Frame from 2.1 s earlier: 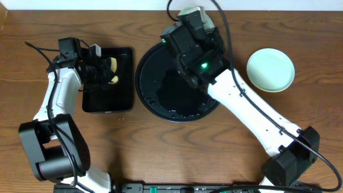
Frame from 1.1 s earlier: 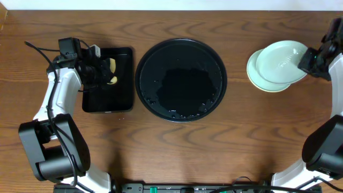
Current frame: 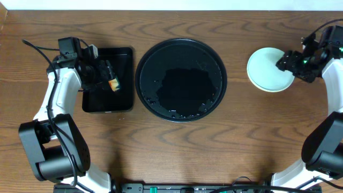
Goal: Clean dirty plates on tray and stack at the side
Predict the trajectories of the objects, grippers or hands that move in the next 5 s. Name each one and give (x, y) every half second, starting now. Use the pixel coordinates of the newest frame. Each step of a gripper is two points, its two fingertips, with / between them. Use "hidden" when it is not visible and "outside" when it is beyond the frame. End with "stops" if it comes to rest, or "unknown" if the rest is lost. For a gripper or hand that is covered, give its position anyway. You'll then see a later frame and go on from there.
robot's left gripper: (99, 77)/(115, 73) (118, 72)/(119, 71) (120, 79)/(122, 78) (101, 77)/(106, 76) (82, 72)/(104, 65) stops
robot's right gripper: (276, 64)/(294, 72) (267, 62)/(289, 71) (267, 62)/(289, 71) (267, 62)/(289, 71) (267, 62)/(289, 71) (267, 62)/(289, 71) (266, 52)/(292, 59) (290, 93)/(339, 82) (284, 145)/(339, 135) (262, 111)/(306, 103) (261, 103)/(296, 102)

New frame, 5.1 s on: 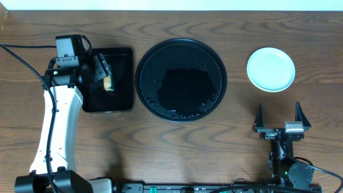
robot's left gripper: (82, 73)/(104, 65) (82, 73)/(104, 65) (82, 73)/(104, 65) (82, 73)/(104, 65) (82, 74)/(105, 67) (70, 108)/(96, 100) (75, 108)/(98, 101) (87, 108)/(108, 103) (90, 112)/(113, 108) stops
robot's right gripper: (260, 104)/(295, 103) (254, 110)/(285, 109) stops

